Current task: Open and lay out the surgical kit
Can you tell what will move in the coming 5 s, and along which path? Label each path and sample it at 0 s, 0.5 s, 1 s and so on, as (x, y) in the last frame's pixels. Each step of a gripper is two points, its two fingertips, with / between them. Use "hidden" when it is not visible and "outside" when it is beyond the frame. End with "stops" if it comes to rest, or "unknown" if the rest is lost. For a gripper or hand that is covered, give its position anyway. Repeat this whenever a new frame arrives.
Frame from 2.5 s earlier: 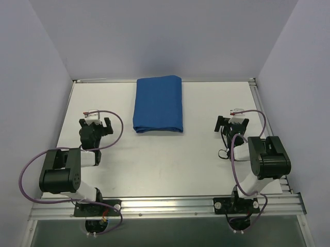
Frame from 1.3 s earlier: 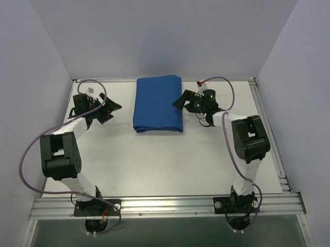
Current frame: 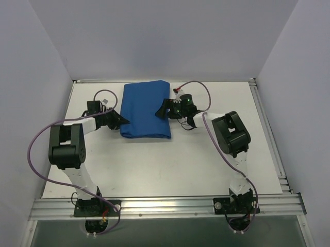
blue cloth-wrapped surgical kit: (146, 110) (140, 114) (140, 115) (140, 115) (140, 115) (150, 116) (161, 117) (171, 118) stops
left gripper: (129, 122)/(127, 123) (122, 124)/(120, 125) (121, 123)/(117, 126) (121, 121)/(113, 127) (120, 119)/(111, 127) (146, 111)/(141, 124) (174, 103)/(173, 120) (196, 94)/(200, 116) (163, 91)/(162, 112) (158, 101)/(154, 121) (161, 103)/(157, 121)
right gripper: (155, 114)/(164, 119) (154, 119)/(162, 123) (166, 115)/(173, 120) (168, 118)/(176, 122) (169, 120)/(177, 124) (187, 114)/(196, 119) (207, 108)/(218, 113) (222, 104)/(233, 109) (182, 123)/(193, 124) (180, 114)/(191, 115) (182, 121)/(193, 123)

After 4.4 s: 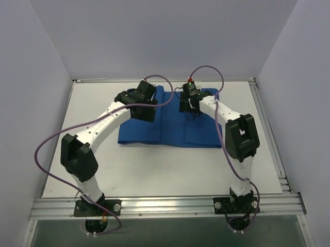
left gripper: (157, 101)/(154, 121) (160, 102)/(156, 120) (165, 108)/(161, 121) (165, 111)/(162, 121) (166, 113)/(164, 121) (168, 116)/(166, 120) (167, 120)/(165, 121) (161, 116)/(159, 117) (106, 102)/(103, 105) (94, 111)/(82, 117) (109, 115)/(91, 121)
right gripper: (180, 112)/(190, 113) (183, 120)/(193, 123) (182, 121)/(193, 123) (181, 121)/(191, 123) (183, 121)/(191, 122) (188, 119)/(192, 120) (198, 115)/(201, 116) (207, 111)/(210, 112) (235, 106)/(238, 108) (245, 112)/(248, 114) (252, 116)/(255, 118)

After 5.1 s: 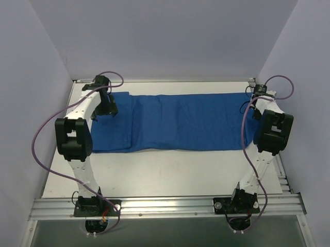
blue cloth-wrapped surgical kit: (176, 122) (176, 122) (176, 122) (174, 122) (172, 122) (166, 122) (160, 122) (160, 122) (160, 122) (163, 122) (167, 121)
left gripper: (115, 115)/(96, 121) (130, 118)/(111, 121) (137, 125)/(120, 125) (114, 118)/(104, 119) (96, 113)/(92, 116) (105, 121)/(95, 124) (114, 128)/(98, 131) (113, 128)/(98, 132) (112, 127)/(98, 131) (104, 124)/(90, 129) (101, 120)/(87, 126)
right gripper: (254, 117)/(257, 119) (246, 109)/(253, 113) (231, 96)/(242, 102) (230, 95)/(242, 101) (230, 96)/(243, 103) (232, 110)/(244, 113) (235, 124)/(245, 124) (235, 124)/(244, 124) (235, 123)/(243, 124) (241, 120)/(246, 121) (231, 113)/(240, 117)

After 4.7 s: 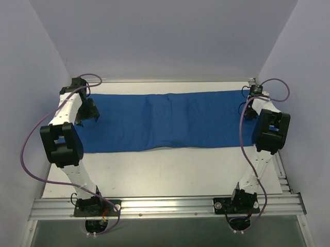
left gripper: (97, 121)/(82, 127) (104, 120)/(90, 126) (109, 117)/(95, 124) (112, 115)/(99, 122) stops
right gripper: (245, 118)/(250, 119) (220, 108)/(231, 114) (233, 93)/(242, 100) (242, 86)/(250, 92) (242, 91)/(250, 96) (243, 93)/(250, 98) (242, 95)/(249, 99) (242, 95)/(249, 100) (243, 95)/(249, 100) (244, 95)/(250, 99) (246, 104)/(252, 110)

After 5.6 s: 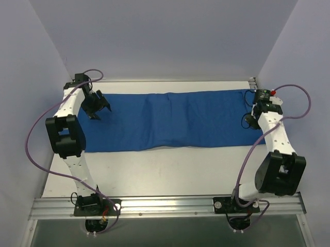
left gripper: (111, 111)/(100, 120) (116, 112)/(105, 120) (117, 112)/(106, 120) (116, 110)/(105, 118) (114, 108)/(103, 115) (101, 98)/(88, 106) (90, 91)/(77, 99) (84, 92)/(72, 97) (83, 92)/(74, 97) (81, 93)/(75, 98) (80, 94)/(77, 97)
right gripper: (246, 120)/(253, 128) (242, 104)/(255, 115) (242, 101)/(255, 111) (243, 104)/(253, 112) (243, 107)/(252, 112) (233, 114)/(240, 118) (224, 120)/(229, 122) (221, 122)/(225, 124) (227, 122)/(231, 124) stops

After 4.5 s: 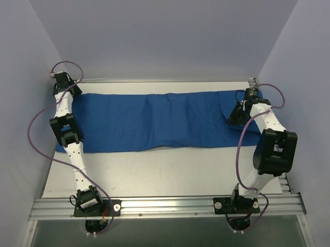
left gripper: (81, 93)/(75, 98) (80, 94)/(77, 97) (78, 89)/(76, 91) (79, 77)/(77, 79) (90, 84)/(88, 86) (101, 103)/(98, 105) (100, 109)/(98, 111) (85, 108)/(83, 110) (75, 119)/(73, 122) (82, 138)/(80, 142) (94, 155)/(92, 159)
right gripper: (227, 122)/(231, 124) (229, 121)/(232, 123) (232, 109)/(235, 111) (238, 99)/(241, 101) (249, 96)/(252, 98) (245, 100)/(248, 101) (253, 97)/(256, 100) (267, 96)/(269, 99) (268, 106)/(269, 109) (259, 124)/(261, 128) (247, 145)/(249, 148)

